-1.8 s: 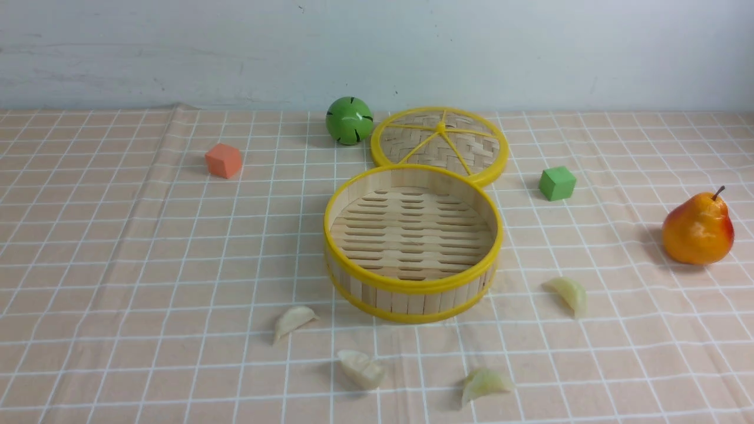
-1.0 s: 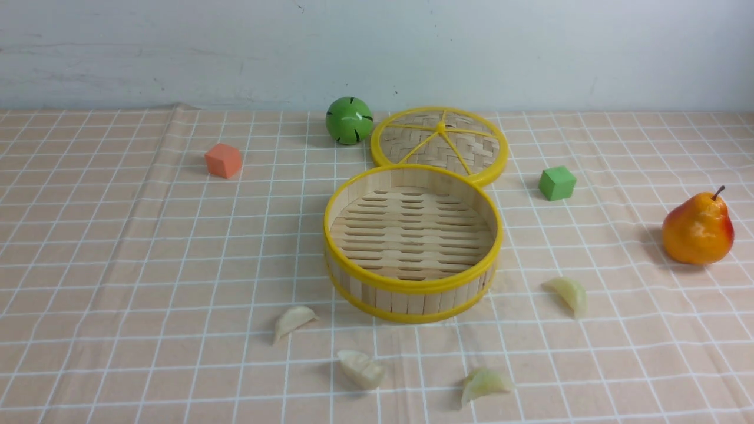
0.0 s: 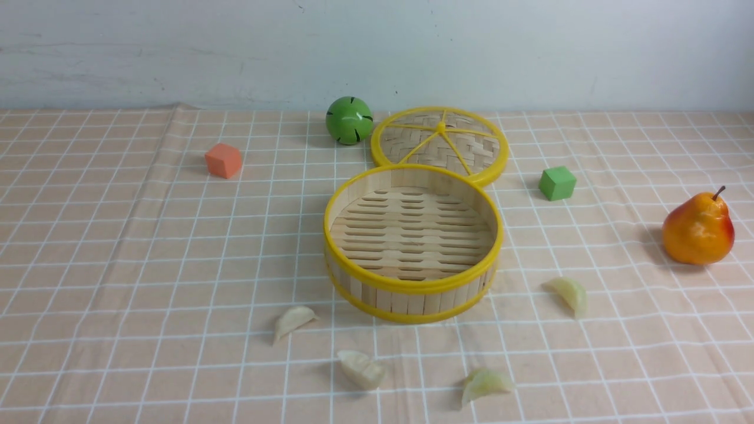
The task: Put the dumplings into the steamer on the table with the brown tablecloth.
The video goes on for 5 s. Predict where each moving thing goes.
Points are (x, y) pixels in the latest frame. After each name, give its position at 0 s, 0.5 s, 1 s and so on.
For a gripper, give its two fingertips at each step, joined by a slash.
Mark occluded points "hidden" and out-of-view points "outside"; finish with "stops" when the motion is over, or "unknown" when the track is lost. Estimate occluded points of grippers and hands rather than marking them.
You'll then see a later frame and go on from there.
white dumpling: (293, 320) (293, 320) (293, 320) (293, 320) (293, 320) (292, 322) (308, 277) (337, 233) (364, 240) (391, 246) (396, 247)
robot's left gripper: outside outside/(42, 404) (51, 399)/(53, 387) (63, 369)/(63, 369) (193, 326)/(202, 333) (275, 296)/(311, 321) (276, 308)/(295, 320) (390, 199)/(413, 209) (386, 241)/(406, 250) (366, 175)/(420, 191) (298, 302)/(355, 322)
robot's right gripper: outside outside outside (723, 398)/(723, 398) outside outside outside outside outside outside outside

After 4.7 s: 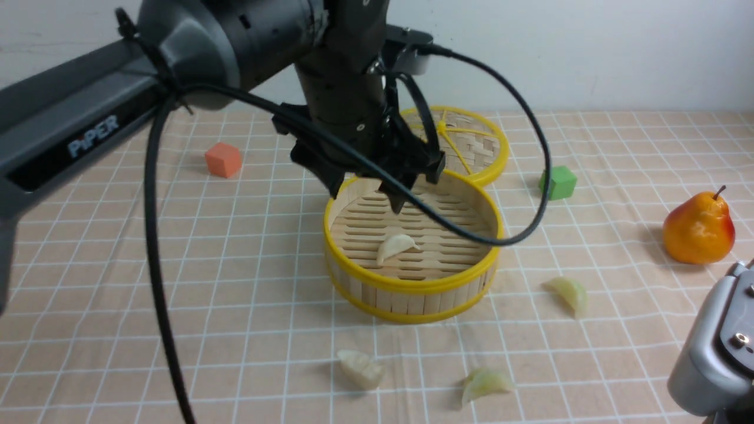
white dumpling: (360, 369) (361, 368) (362, 368) (363, 367) (369, 267) (371, 211) (369, 224) stops
pale green dumpling: (485, 384) (485, 384) (485, 384) (485, 384) (485, 384) (485, 384) (485, 384) (485, 384) (493, 388) (500, 360) (491, 309)
robot's left gripper: (347, 180)/(402, 198) (311, 339)/(369, 350) (340, 378)/(394, 377) (360, 373)/(384, 375) (369, 225)/(393, 230) (361, 223)/(381, 226) (342, 214)/(382, 222) (311, 33)/(314, 33) (206, 142)/(206, 142) (115, 240)/(115, 240) (70, 241)/(70, 241)
robot's right gripper: outside outside outside outside outside outside outside/(651, 420) (531, 365)/(543, 343) (473, 389)/(494, 338) (488, 388)/(494, 372) (435, 228)/(447, 216)

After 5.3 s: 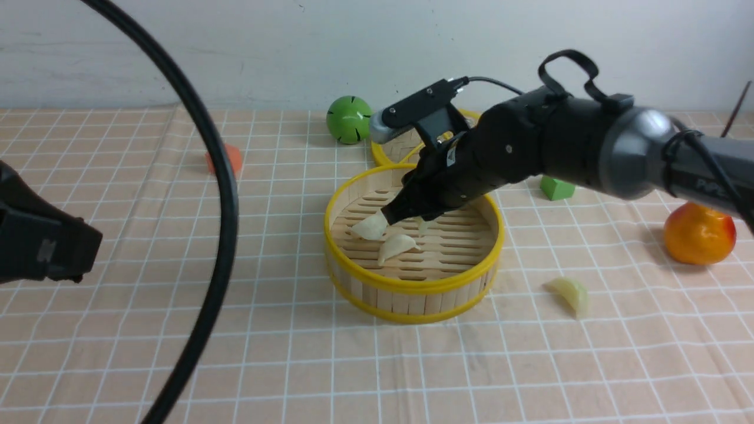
pale green dumpling: (568, 294) (568, 294) (572, 295) (576, 296) (506, 268) (448, 249) (435, 260) stops
robot's left gripper: (85, 250)/(85, 250) (79, 252)/(79, 252) (106, 318)/(106, 318) (108, 339)/(108, 339) (108, 340)/(108, 340) (82, 350)/(82, 350) outside outside outside stops
robot's right gripper: (407, 203)/(420, 196) (428, 232)/(458, 220) (551, 222)/(598, 199) (563, 299)/(602, 284) (526, 245)/(546, 237) (429, 259)/(447, 248) (422, 266)/(454, 248) (484, 128)/(484, 128) (665, 201)/(665, 200) (746, 213)/(748, 211) (752, 305)/(752, 305)

